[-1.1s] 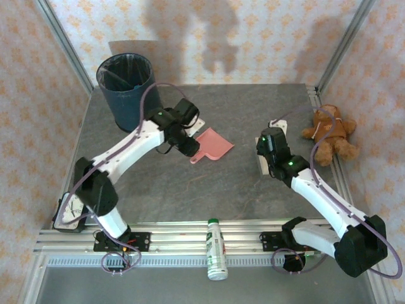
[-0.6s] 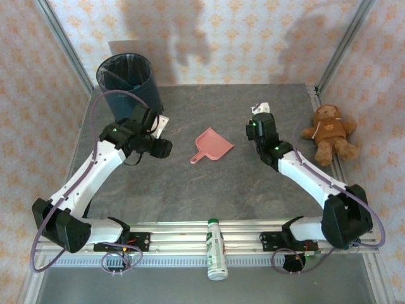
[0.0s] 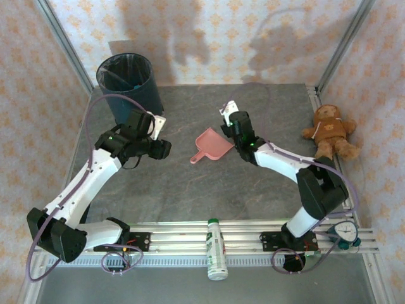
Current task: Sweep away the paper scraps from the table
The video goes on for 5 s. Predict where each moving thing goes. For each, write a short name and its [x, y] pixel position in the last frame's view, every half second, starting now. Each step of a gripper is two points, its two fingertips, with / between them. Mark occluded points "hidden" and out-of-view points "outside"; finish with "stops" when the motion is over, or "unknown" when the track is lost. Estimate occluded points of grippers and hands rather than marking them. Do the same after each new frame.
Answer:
cream hand brush: hidden [228, 137] [218, 137] [218, 140] [218, 139] [219, 139] [221, 138] [224, 135] stops
robot's left gripper: [153, 142]/[167, 147] [154, 142]/[167, 147] [153, 142]/[166, 146] [153, 142]/[166, 147] [153, 142]/[167, 147] [153, 142]/[167, 147] [153, 142]/[167, 147] [153, 143]/[167, 148] [140, 139]/[155, 141] [128, 138]/[145, 139] [121, 141]/[138, 140]
robot's right gripper: [230, 116]/[234, 114] [216, 121]/[220, 118] [206, 128]/[210, 125] [206, 133]/[209, 130] [204, 139]/[211, 133] [202, 146]/[210, 138] [199, 154]/[208, 144] [197, 160]/[206, 150] [210, 143]/[222, 136] [259, 128]/[274, 128] [281, 136]/[296, 139]

